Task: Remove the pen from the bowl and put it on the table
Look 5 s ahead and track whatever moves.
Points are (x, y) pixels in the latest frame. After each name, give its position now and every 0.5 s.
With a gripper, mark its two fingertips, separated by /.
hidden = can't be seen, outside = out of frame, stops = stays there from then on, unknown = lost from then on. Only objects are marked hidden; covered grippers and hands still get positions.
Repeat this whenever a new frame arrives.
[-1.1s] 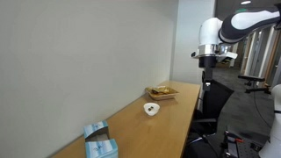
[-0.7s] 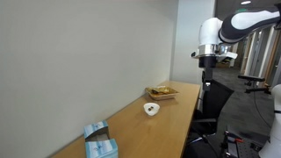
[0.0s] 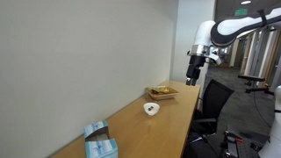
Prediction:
yellow pen with black ends: (151, 108) (151, 108) (151, 108) (151, 108) (151, 108) (151, 108) (150, 107) (149, 105) (148, 103) (160, 100) (172, 98)
gripper: (192, 86)/(188, 85) (174, 87)/(165, 85) (160, 95)/(149, 90) (155, 103)/(144, 98) (156, 110)/(144, 105) (155, 112)/(145, 108) (151, 115)/(148, 114) (149, 113)/(148, 113) (146, 107)/(145, 107) (154, 101)/(153, 101) (171, 101)/(170, 101)

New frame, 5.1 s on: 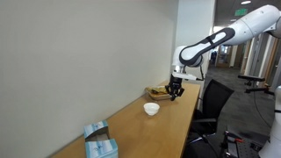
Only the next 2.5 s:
yellow pen with black ends: (173, 97) (179, 99) (176, 105) (170, 112) stops
gripper: (173, 101)/(172, 101) (181, 102)/(180, 101) (177, 105)/(176, 105) (174, 105)/(169, 105) (173, 97)/(163, 97) (177, 87)/(168, 89)

